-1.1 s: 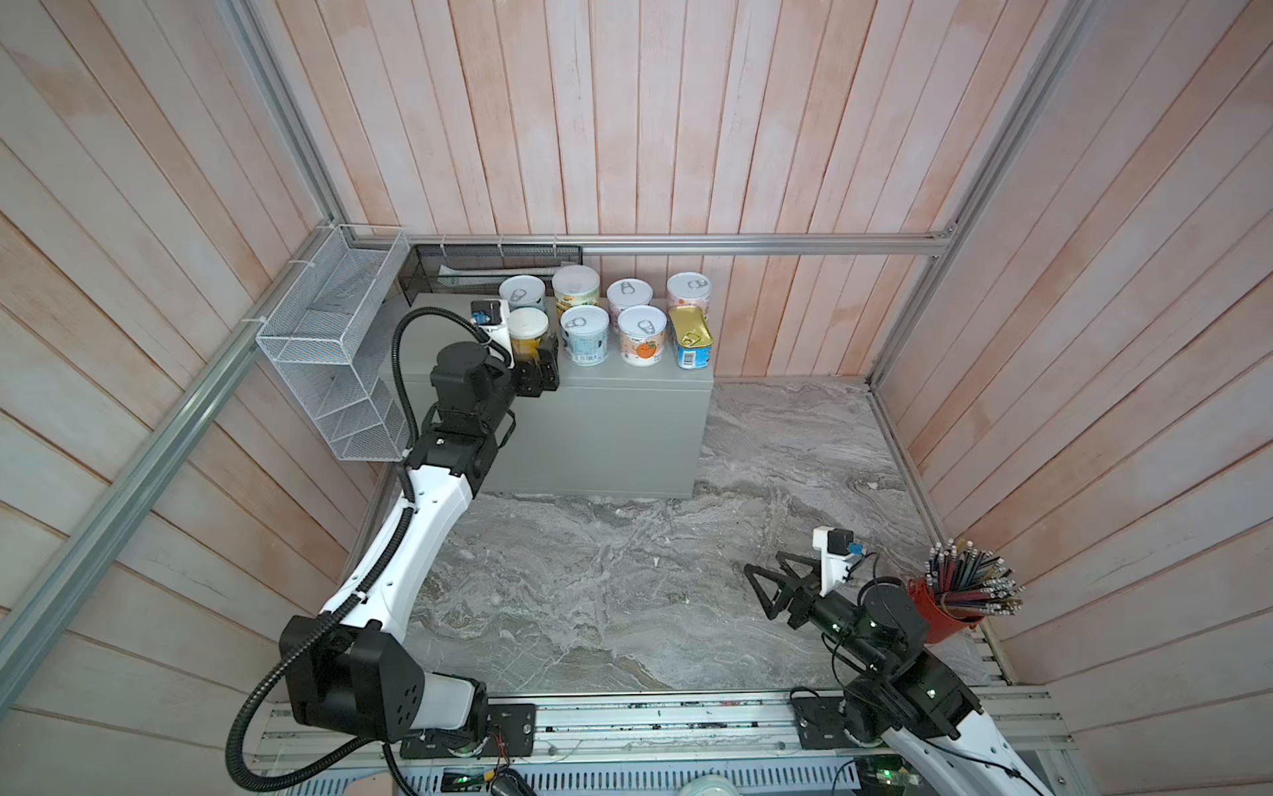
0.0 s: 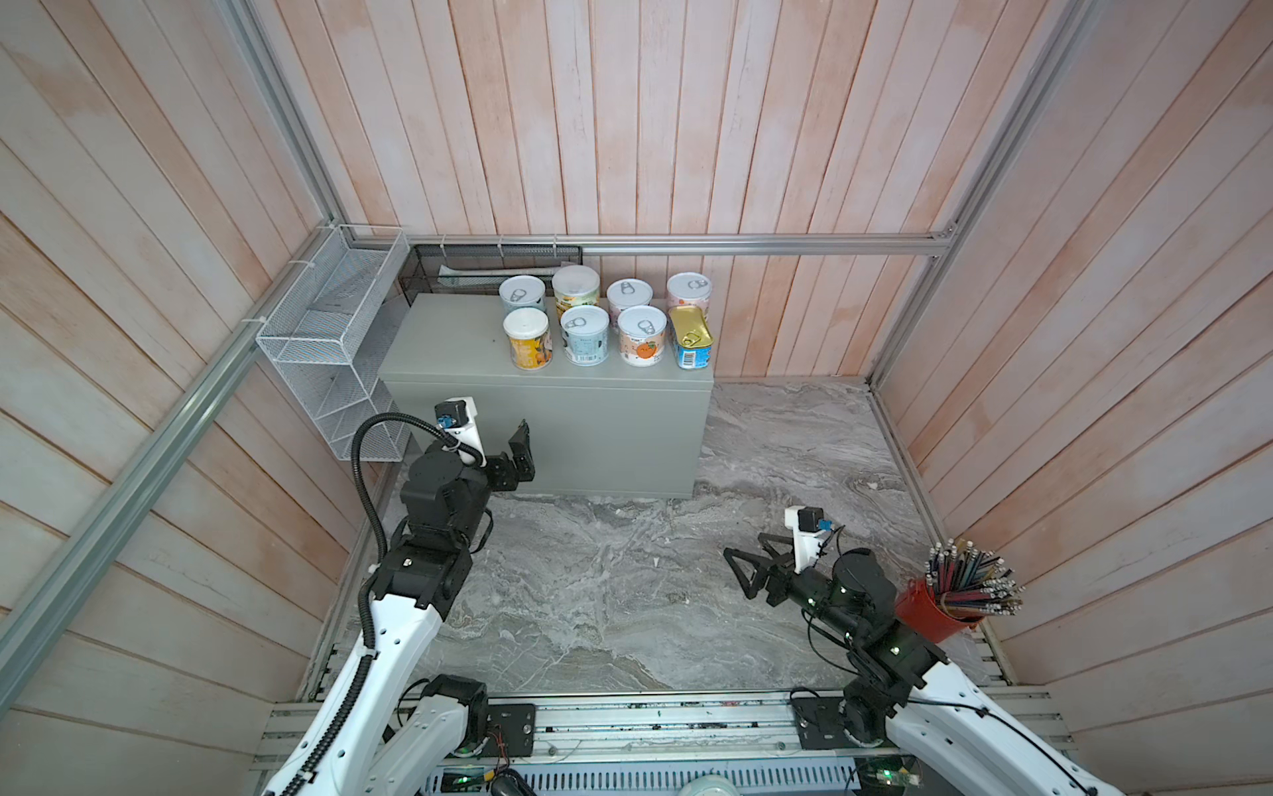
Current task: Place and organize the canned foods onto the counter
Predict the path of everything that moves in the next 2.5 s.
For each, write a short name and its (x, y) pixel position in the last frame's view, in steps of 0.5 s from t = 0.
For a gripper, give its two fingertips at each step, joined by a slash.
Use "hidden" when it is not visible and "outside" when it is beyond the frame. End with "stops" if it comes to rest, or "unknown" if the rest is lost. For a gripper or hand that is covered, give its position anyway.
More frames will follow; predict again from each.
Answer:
robot's left gripper: (469, 430)/(526, 427) (478, 478)/(532, 471) (462, 494)/(514, 486) (465, 482)/(516, 475) stops
robot's right gripper: (728, 550)/(759, 536) (746, 500)/(788, 495) (793, 488)/(843, 493) (872, 497)/(922, 524) (865, 483)/(912, 508) (833, 479)/(882, 493)

